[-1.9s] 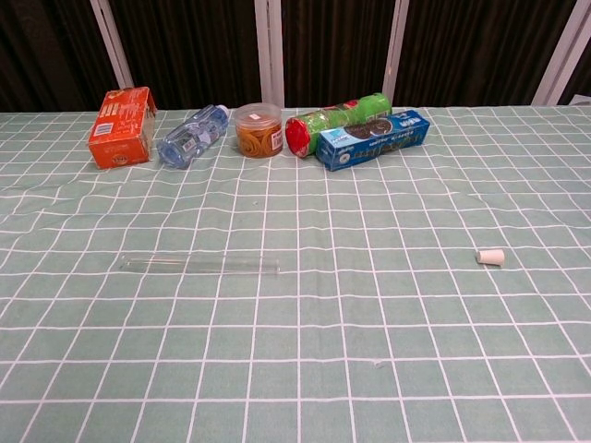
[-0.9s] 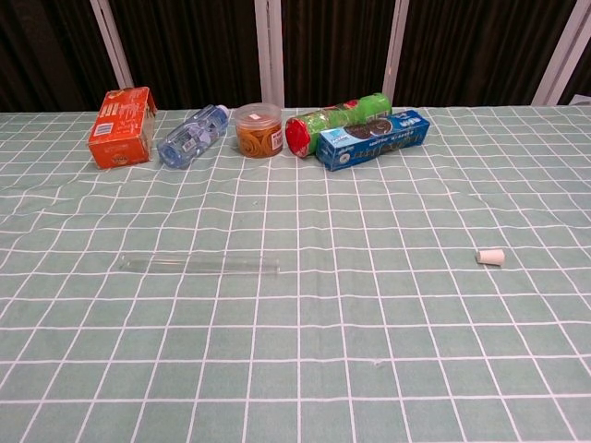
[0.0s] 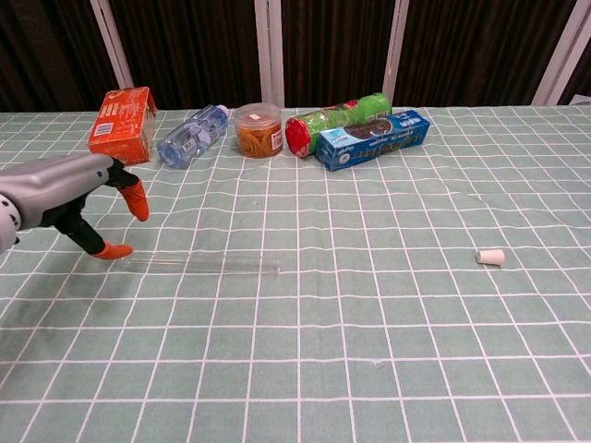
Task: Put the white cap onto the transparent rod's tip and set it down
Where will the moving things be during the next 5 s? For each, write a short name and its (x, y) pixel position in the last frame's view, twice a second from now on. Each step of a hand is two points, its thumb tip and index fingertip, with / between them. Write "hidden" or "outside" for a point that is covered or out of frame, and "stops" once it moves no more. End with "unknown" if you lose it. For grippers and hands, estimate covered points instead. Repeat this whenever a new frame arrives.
transparent glass tube: (199, 265) (199, 265) (199, 265) (199, 265) (202, 247) (205, 221) (197, 156) (178, 106) (166, 91) stops
left robot hand: (130, 249)/(144, 219) (165, 262)/(177, 237) (187, 273)/(198, 249) (189, 276)/(196, 258) (193, 260)/(198, 240) (197, 234)/(200, 213) (185, 172)/(187, 152) (167, 122)/(170, 102) (155, 109)/(158, 90) stops
right robot hand: outside outside outside outside outside outside outside (560, 234)/(535, 178) (512, 258)/(497, 220) (501, 262)/(494, 237) (497, 266)/(492, 244)

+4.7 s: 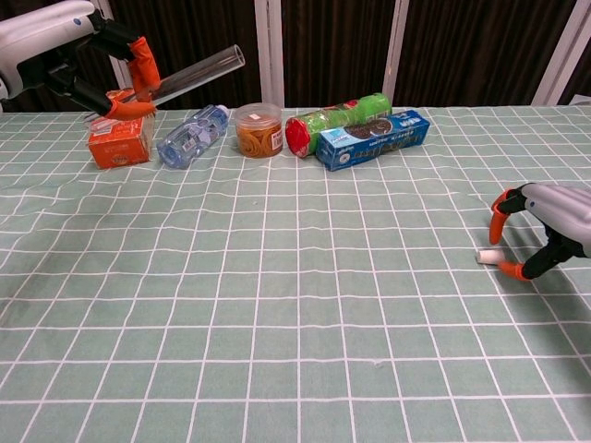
transparent glass tube: (163, 90) (163, 92) (164, 97) (191, 93) (239, 105) (274, 120) (286, 127) (299, 127) (308, 131) (313, 132) (314, 132)
white cap: (490, 258) (490, 258) (491, 259) (496, 219) (488, 126) (465, 58) (436, 55) (421, 65) (409, 69) (405, 74) (404, 80)
left robot hand: (153, 107)/(155, 88) (153, 109)/(154, 90) (153, 114)/(156, 94) (181, 111)/(182, 93) (228, 122)/(228, 104) (264, 137)/(263, 118) (277, 144)/(275, 126) (291, 145)/(288, 127) (300, 148)/(297, 131) (305, 150)/(301, 133) (306, 150)/(303, 134)
right robot hand: (500, 265)/(494, 243) (496, 266)/(491, 244) (493, 268)/(493, 250) (498, 229)/(499, 211) (490, 138)/(491, 116) (469, 70)/(467, 46) (442, 66)/(436, 42) (427, 76)/(421, 53) (415, 80)/(409, 57) (411, 85)/(405, 62) (410, 91)/(404, 69)

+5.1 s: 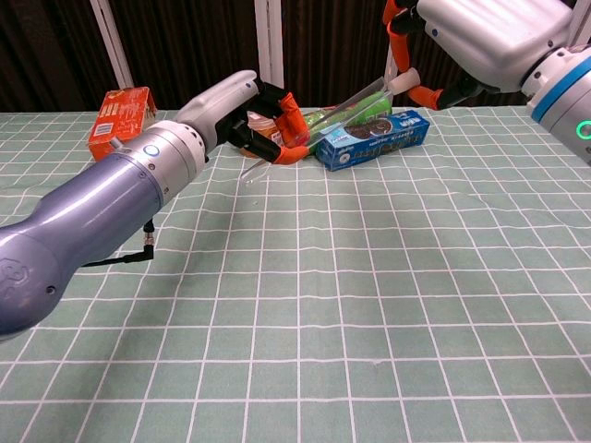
transparent glass tube: (314, 132) (316, 136) (318, 138) (316, 138) (307, 138) (299, 132) (296, 128) (295, 131) (296, 129) (299, 128) (303, 128)
white cap: (404, 81) (403, 81) (403, 85) (401, 87) (400, 84) (402, 85) (403, 80) (398, 74) (391, 80) (387, 83) (385, 83)
left robot hand: (307, 150)/(303, 135) (308, 153)/(305, 138) (312, 153)/(308, 138) (309, 153)/(306, 138) (296, 153)/(295, 137) (290, 148)/(288, 129) (287, 145)/(285, 126) (285, 148)/(283, 129) (287, 145)/(284, 127) (290, 145)/(288, 126) (295, 145)/(293, 126)
right robot hand: (410, 92)/(404, 70) (409, 91)/(403, 69) (408, 96)/(402, 74) (405, 98)/(399, 76) (406, 95)/(400, 72) (408, 96)/(403, 73) (408, 91)/(403, 68) (402, 85)/(399, 62) (396, 91)/(393, 68) (392, 94)/(388, 71) (389, 94)/(385, 71)

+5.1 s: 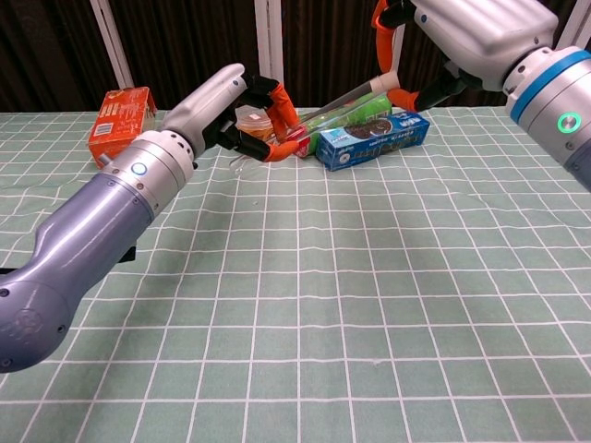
transparent glass tube: (304, 127) (306, 127) (308, 124) (307, 118) (296, 116) (287, 117) (285, 118) (289, 116) (292, 110) (288, 125) (264, 163)
white cap: (384, 83) (384, 82) (384, 78) (383, 71) (371, 69) (363, 72) (363, 76) (368, 76) (372, 86) (369, 123) (345, 163)
left robot hand: (296, 145)/(294, 126) (299, 145)/(297, 126) (301, 142)/(298, 122) (300, 137)/(296, 116) (289, 136)/(285, 115) (279, 134)/(276, 115) (278, 134)/(275, 114) (283, 133)/(279, 113) (285, 124)/(281, 104) (281, 136)/(277, 117) (258, 173)/(256, 154)
right robot hand: (389, 94)/(385, 71) (388, 94)/(384, 71) (387, 96)/(375, 60) (389, 104)/(362, 37) (399, 115)/(375, 22) (386, 124)/(373, 37) (364, 105)/(364, 34) (346, 95)/(352, 29) (346, 99)/(353, 34) (353, 98)/(359, 30) (371, 103)/(373, 30)

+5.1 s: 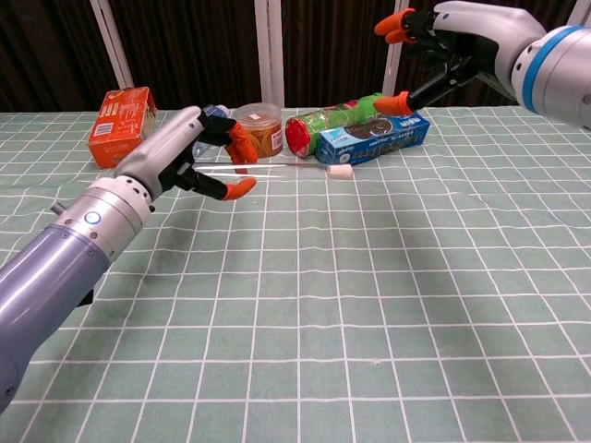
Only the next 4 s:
transparent glass tube: (260, 171) (250, 207) (238, 226) (236, 233) (230, 237) (220, 240) (212, 243) stops
white cap: (340, 172) (331, 212) (318, 232) (315, 238) (308, 241) (296, 245) (286, 249) stops
left robot hand: (254, 181)/(252, 162) (246, 216)/(246, 197) (236, 234)/(236, 217) (232, 241)/(233, 224) (224, 246)/(226, 229) (209, 241)/(214, 226) (190, 227)/(198, 208) (144, 186)/(152, 131) (39, 146)/(42, 43)
right robot hand: (375, 104)/(376, 30) (404, 111)/(404, 32) (408, 106)/(409, 26) (410, 104)/(411, 23) (411, 102)/(414, 21) (410, 102)/(413, 19) (416, 104)/(418, 18) (446, 109)/(444, 18) outside

